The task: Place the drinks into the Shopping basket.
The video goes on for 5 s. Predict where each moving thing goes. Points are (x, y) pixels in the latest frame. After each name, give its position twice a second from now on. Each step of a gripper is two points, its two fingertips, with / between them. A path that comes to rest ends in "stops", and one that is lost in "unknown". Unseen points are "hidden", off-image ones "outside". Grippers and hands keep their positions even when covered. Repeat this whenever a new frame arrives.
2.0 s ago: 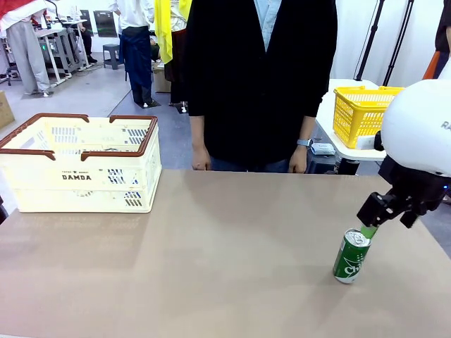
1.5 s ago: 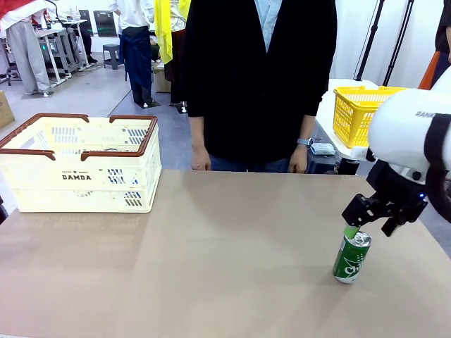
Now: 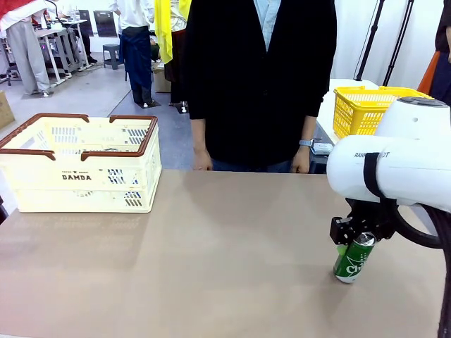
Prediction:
green soda can: (354, 258) (332, 238) (310, 218) (235, 219) (222, 226) (215, 230) stops
robot's right gripper: (365, 252)/(342, 253) (366, 250)/(343, 252) (323, 212)/(299, 214) (242, 210)/(221, 217) (223, 221)/(204, 230) (224, 215)/(200, 226) (229, 205)/(199, 217) (312, 161)/(276, 152) outside outside outside

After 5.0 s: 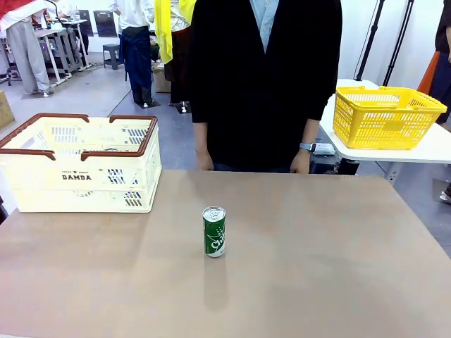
green soda can: (214, 232) (214, 232) (214, 232) (214, 232) (214, 232) (214, 232) (214, 232) (214, 232) (214, 232) (214, 225) (204, 197)
robot's left gripper: outside (71, 128)/(49, 150) (219, 154)/(183, 164) (242, 176)/(206, 181) (237, 179)/(200, 183) (231, 204)/(193, 204) (232, 221)/(195, 221) (233, 230)/(197, 230) (228, 233)/(202, 232) (226, 232)/(205, 231) (223, 195)/(200, 195)

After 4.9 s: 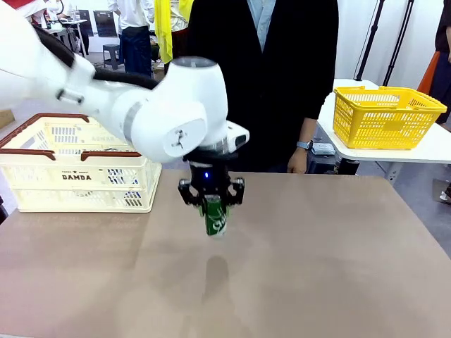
green soda can: (215, 213) (160, 149) (151, 150) (133, 129) (103, 100) (109, 113) (119, 124) (119, 131) (121, 135) (121, 135) (121, 158)
robot's left gripper: (227, 210)/(204, 209) (174, 147)/(147, 145) (163, 151)/(136, 148) (154, 131)/(128, 130) (104, 89)/(80, 92) (118, 113)/(99, 116) (126, 121)/(108, 123) (127, 126)/(109, 127) (128, 133)/(112, 134) (129, 134)/(112, 135) (132, 131)/(107, 132)

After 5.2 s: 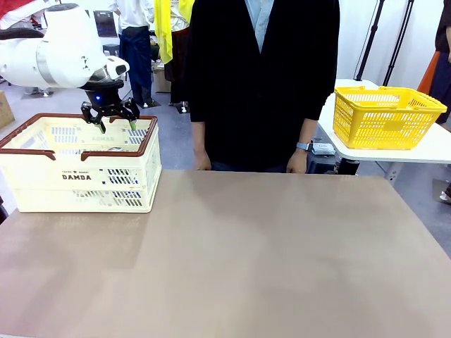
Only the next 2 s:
robot's left gripper: (133, 130)/(105, 131) (136, 122)/(108, 125) (110, 65)/(92, 91) outside outside/(10, 159)

